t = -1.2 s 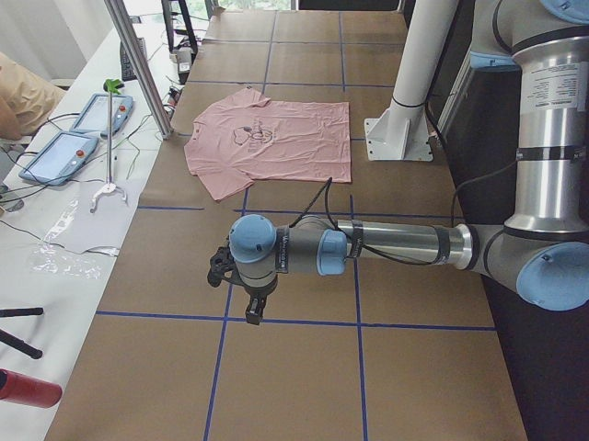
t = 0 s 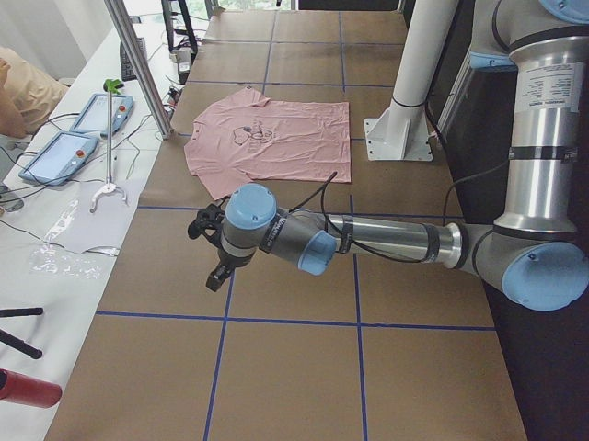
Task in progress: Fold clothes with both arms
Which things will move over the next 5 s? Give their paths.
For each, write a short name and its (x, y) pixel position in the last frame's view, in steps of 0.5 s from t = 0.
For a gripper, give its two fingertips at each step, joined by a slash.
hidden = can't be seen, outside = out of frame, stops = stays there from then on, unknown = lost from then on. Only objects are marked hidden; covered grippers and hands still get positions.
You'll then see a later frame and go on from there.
robot's left gripper: (218, 285)/(240, 259) (172, 239)/(201, 219) (188, 231)/(214, 212) (192, 230)/(218, 211) stops
robot's right gripper: (279, 8)/outside (270, 9)/(264, 3) (249, 32)/(249, 25) (237, 67)/(239, 61) (243, 84)/(244, 78) (245, 89)/(247, 83) (246, 90)/(248, 84) (247, 91)/(248, 85) (247, 91)/(248, 86) (248, 90)/(248, 89) (242, 91)/(242, 90)

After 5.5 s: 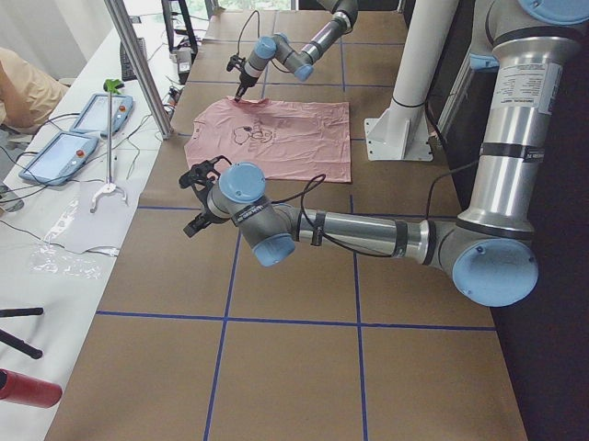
robot's left gripper: (193, 229)/(219, 210) (194, 231)/(220, 212) (201, 228)/(224, 208) (212, 205)/(225, 185) (217, 197)/(224, 181) (215, 201)/(220, 189) (211, 203)/(215, 192) (211, 203)/(214, 194) (214, 202)/(217, 195) stops
robot's right gripper: (237, 102)/(237, 102) (238, 111)/(241, 104) (235, 104)/(239, 92) (240, 67)/(240, 57) (252, 46)/(250, 37) stops

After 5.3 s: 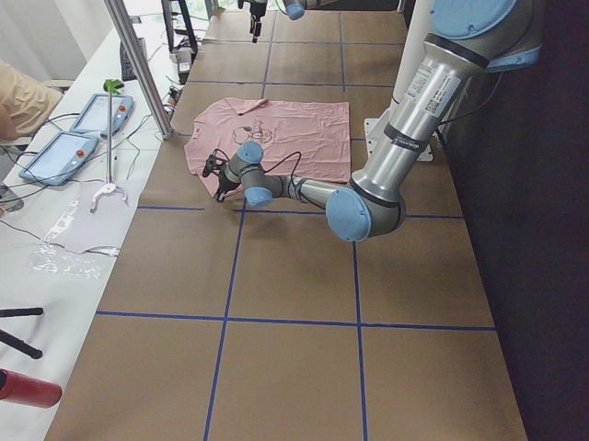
robot's left gripper: (217, 198)/(217, 197) (220, 185)/(220, 185) (227, 164)/(227, 163) (225, 155)/(225, 155) (223, 153)/(223, 153) (236, 148)/(239, 134) (265, 144)/(270, 126) (307, 154)/(309, 135) (339, 170)/(338, 154) (344, 181)/(343, 173) (346, 185)/(345, 177)
robot's right gripper: (255, 44)/(252, 36) (255, 44)/(252, 35) (255, 44)/(252, 35) (255, 44)/(252, 36) (255, 44)/(252, 36) (256, 45)/(254, 37) (282, 59)/(282, 52) (318, 86)/(320, 79) (338, 96)/(340, 90) stops

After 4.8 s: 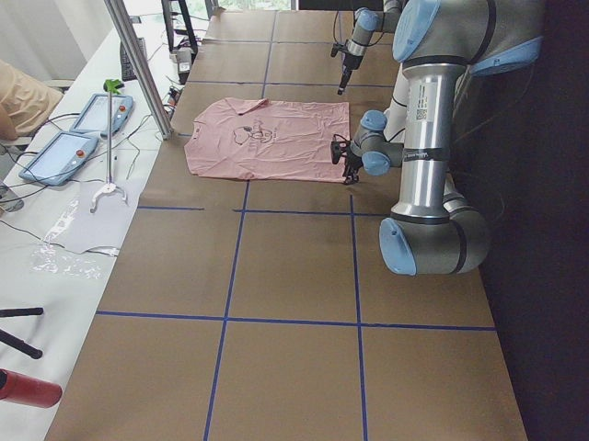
robot's left gripper: (346, 184)/(345, 177) (346, 184)/(346, 177) (347, 184)/(347, 178) (348, 184)/(347, 179) (349, 182)/(349, 181) (349, 178)/(349, 178) (349, 175)/(349, 174) (349, 175)/(349, 174) (350, 175)/(349, 174) (350, 175)/(350, 174) (352, 165)/(352, 164)
robot's right gripper: (340, 95)/(342, 89) (339, 95)/(341, 89) (339, 95)/(341, 89) (339, 95)/(341, 89) (340, 95)/(342, 90) (345, 99)/(347, 94) (346, 102)/(348, 98) (347, 105)/(348, 101) (346, 106)/(348, 103) (345, 103)/(345, 103) (344, 96)/(344, 96)

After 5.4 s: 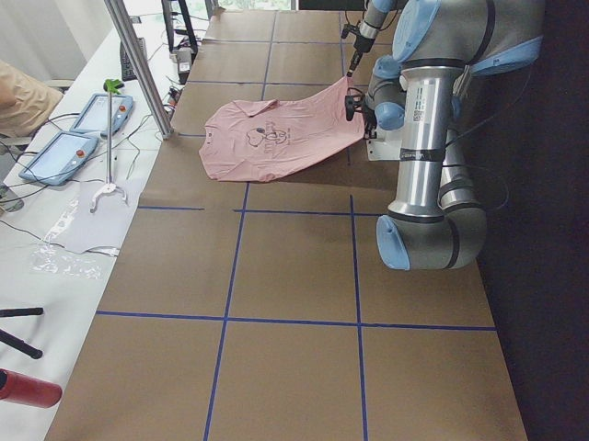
robot's left gripper: (365, 138)/(365, 138) (376, 104)/(376, 103) (356, 103)/(356, 103) (315, 114)/(315, 114) (277, 125)/(277, 125) (247, 144)/(247, 144) (236, 166)/(236, 166) (242, 174)/(242, 174) (244, 175)/(244, 175) (244, 174)/(244, 174) (246, 169)/(251, 156)
robot's right gripper: (349, 76)/(349, 76) (358, 52)/(358, 52) (343, 51)/(343, 51) (308, 61)/(309, 61) (281, 71)/(281, 70) (257, 87)/(257, 87) (248, 97)/(248, 97) (247, 99)/(247, 99) (243, 97)/(243, 97) (242, 97)/(243, 97) (243, 97)/(247, 89)

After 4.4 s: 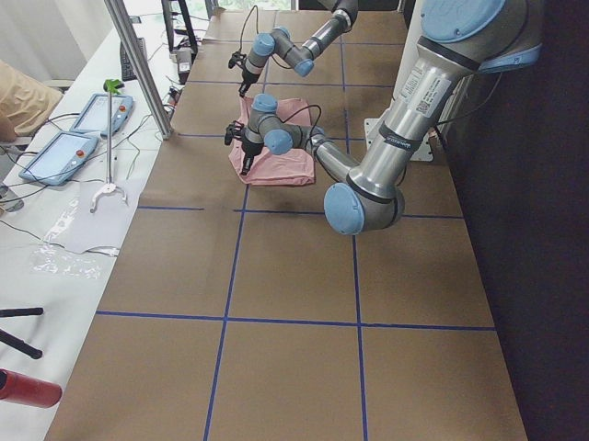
pink t-shirt: (273, 142) (273, 142) (273, 142) (273, 142) (273, 142) (273, 142) (270, 146) (264, 153) (256, 159) (248, 165) (240, 171)
robot's left gripper: (244, 174)/(244, 174) (244, 169)/(248, 158) (270, 176)/(276, 159) (300, 180)/(301, 168) (303, 181)/(304, 172) (308, 181)/(308, 175) (309, 179)/(309, 179) (276, 191)/(276, 191) (217, 202)/(217, 202) (187, 216)/(189, 214) (185, 213)/(197, 199)
robot's right gripper: (242, 97)/(243, 97) (242, 99)/(245, 91) (255, 84)/(258, 74) (257, 82)/(260, 72) (257, 82)/(260, 72) (257, 82)/(260, 72) (257, 82)/(260, 72) (257, 83)/(260, 72) (257, 83)/(260, 73) (257, 85)/(260, 75) (241, 109)/(247, 103)

